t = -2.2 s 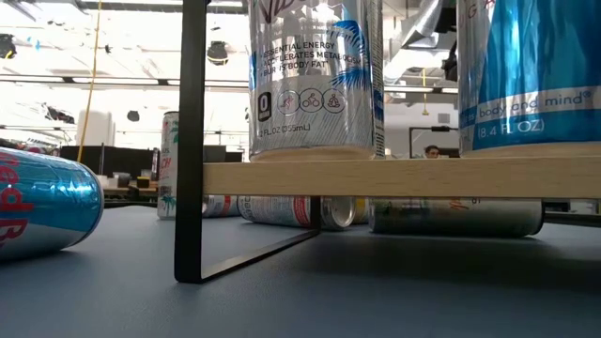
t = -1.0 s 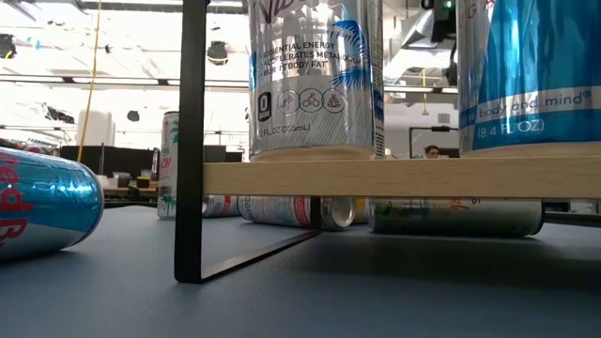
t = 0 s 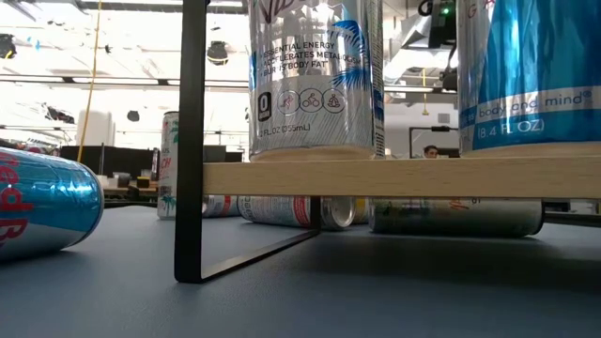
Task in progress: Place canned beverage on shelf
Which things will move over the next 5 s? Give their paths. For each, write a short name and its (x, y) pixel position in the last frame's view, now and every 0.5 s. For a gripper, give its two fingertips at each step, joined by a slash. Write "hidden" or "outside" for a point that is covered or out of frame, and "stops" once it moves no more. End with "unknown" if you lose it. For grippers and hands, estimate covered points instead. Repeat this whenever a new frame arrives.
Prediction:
blue Red Bull can: hidden hidden (481, 64) hidden hidden (458, 38) (485, 45) hidden hidden hidden hidden
robot's left gripper: (216, 1)/outside (216, 1)/outside (216, 1)/outside outside (217, 0)/outside outside outside outside outside stops
robot's right gripper: (482, 152)/(496, 152) (486, 146)/(496, 147) (475, 66)/(478, 75) outside/(508, 10) outside outside outside outside outside outside outside

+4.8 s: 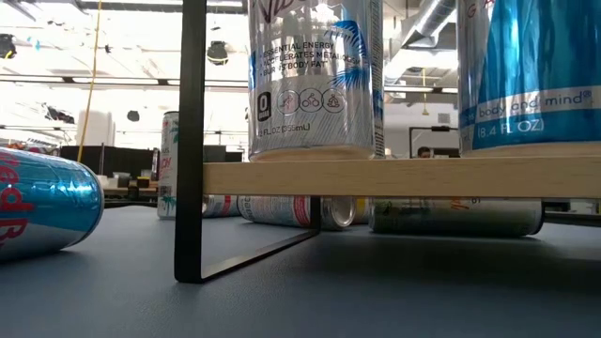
blue Red Bull can: hidden hidden (479, 58) (475, 61) (470, 65) stops
robot's left gripper: outside outside outside outside outside outside outside outside outside (115, 12)/outside (20, 32)/outside
robot's right gripper: outside outside outside outside outside outside outside outside outside (455, 14)/(435, 31) (462, 67)/(441, 72)

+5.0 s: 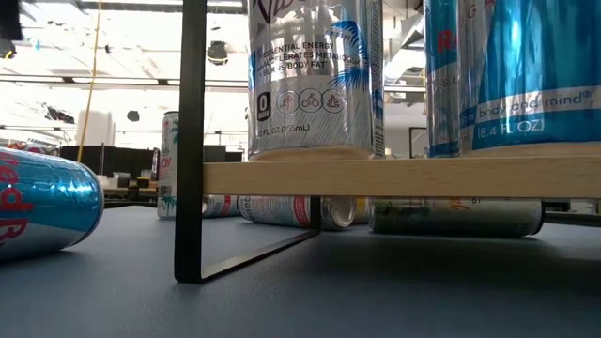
blue Red Bull can: (42, 203) (42, 203) (44, 203) (51, 204) (60, 204) (71, 107) hidden hidden hidden hidden hidden
robot's left gripper: (20, 32)/outside outside/(47, 3) outside outside outside (23, 121)/(37, 77) outside outside outside outside outside
robot's right gripper: (462, 67)/(441, 72) (484, 84)/(460, 87) (489, 66)/(465, 74) (496, 51)/(471, 65) (480, 45)/(456, 62) (472, 31)/(439, 51) outside outside outside outside outside

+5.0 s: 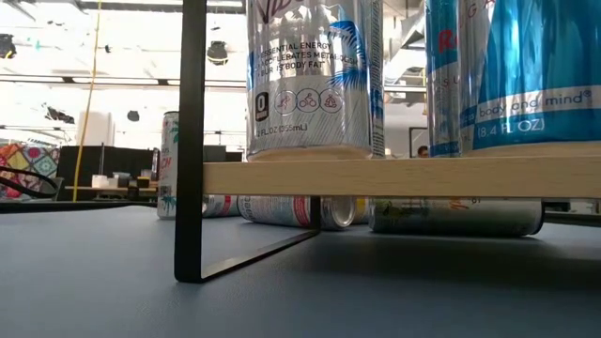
blue Red Bull can: hidden hidden hidden hidden hidden hidden hidden (404, 26) hidden hidden (443, 54)
robot's right gripper: outside outside outside outside outside outside outside outside outside outside/(480, 9) (448, 9)/(453, 27)

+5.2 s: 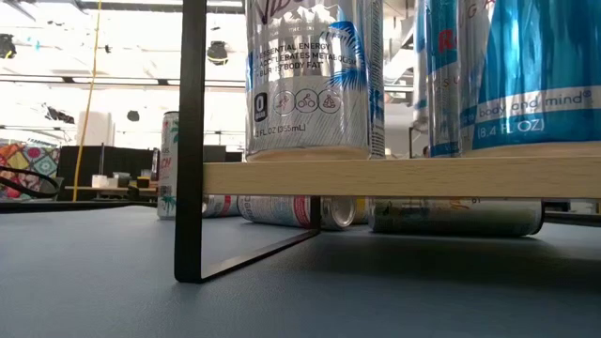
blue Red Bull can: (443, 54) (447, 75) stops
robot's right gripper: (439, 5)/(445, 25) (440, 29)/(446, 46) (437, 22)/(442, 42) (443, 37)/(445, 57) (441, 44)/(444, 67) (444, 35)/(446, 67) (435, 17)/(437, 56) outside outside outside (530, 70)/(530, 70)

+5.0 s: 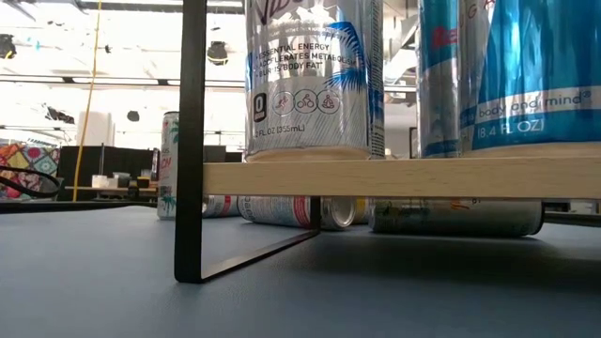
blue Red Bull can: (464, 67) (462, 68) (462, 68) (462, 68) (459, 68) (452, 69) (444, 69) stops
blue Red Bull can: (535, 73) (535, 73) (533, 73) (525, 73) (517, 73) stops
robot's right gripper: (530, 70)/(530, 70) outside outside (557, 28)/(557, 28) outside (528, 112)/(528, 112) (507, 120)/(507, 120) (560, 156)/(560, 156) (503, 157)/(503, 157) (480, 150)/(480, 150) outside

